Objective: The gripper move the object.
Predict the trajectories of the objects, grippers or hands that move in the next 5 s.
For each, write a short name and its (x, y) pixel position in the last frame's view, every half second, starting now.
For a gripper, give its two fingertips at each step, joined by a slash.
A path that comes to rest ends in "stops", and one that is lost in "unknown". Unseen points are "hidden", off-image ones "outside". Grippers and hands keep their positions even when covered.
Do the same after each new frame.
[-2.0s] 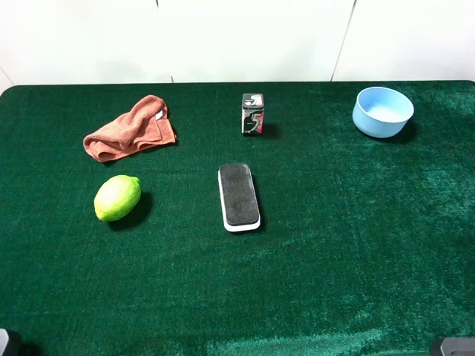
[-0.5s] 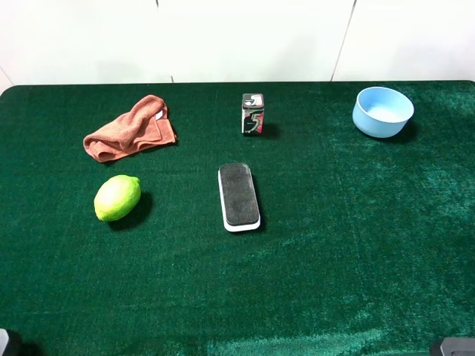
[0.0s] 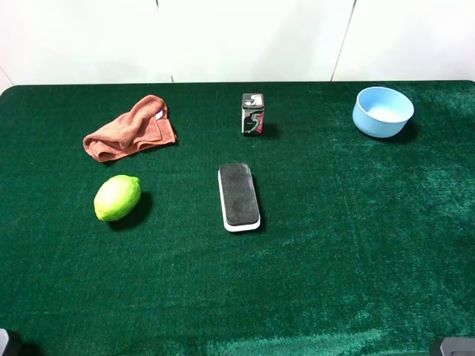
black robot gripper: outside outside (440, 68)/(472, 76) (420, 76)/(464, 84) (400, 85)/(456, 92) (393, 99)/(445, 106) (386, 114)/(435, 119) (388, 120)/(426, 124) (397, 122)/(417, 124) (405, 123)/(410, 125) (407, 118)/(412, 120)

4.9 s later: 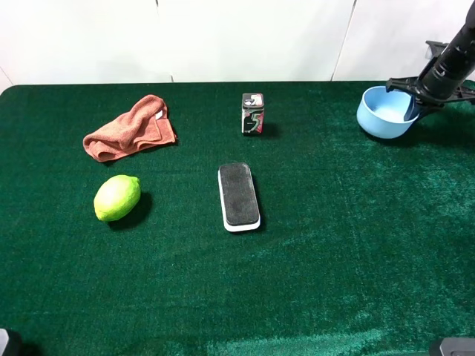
light blue bowl: (387, 112) (393, 96) (396, 79) (392, 63) (368, 61) (335, 83) (317, 114) (311, 139) (307, 160) (304, 175) (305, 182)
black robot gripper: (406, 121)/(411, 122) (412, 104)/(417, 106) (417, 86)/(423, 89) (416, 71)/(422, 74) (394, 69)/(400, 72) (362, 90)/(369, 92) (344, 120)/(351, 121) (337, 145)/(343, 145) (331, 165)/(337, 166) (325, 179)/(337, 177) (317, 184)/(345, 177)

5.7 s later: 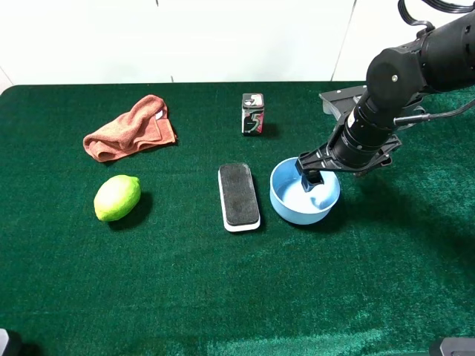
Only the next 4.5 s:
black robot gripper: (307, 191)/(356, 177) (317, 181)/(370, 166) (347, 171)/(412, 154) (386, 160)/(458, 141) (438, 138)/(474, 118) outside outside outside outside outside

